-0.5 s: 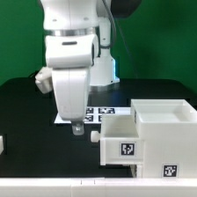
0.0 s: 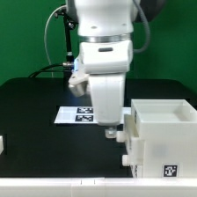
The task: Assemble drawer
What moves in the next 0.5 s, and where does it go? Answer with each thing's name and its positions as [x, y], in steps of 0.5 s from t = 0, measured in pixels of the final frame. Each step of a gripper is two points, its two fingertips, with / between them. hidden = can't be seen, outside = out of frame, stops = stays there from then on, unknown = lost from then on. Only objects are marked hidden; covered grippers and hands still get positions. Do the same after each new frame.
white drawer with knob: [156, 140] [163, 140]
gripper: [108, 135]/[108, 119] [118, 134]/[118, 119]

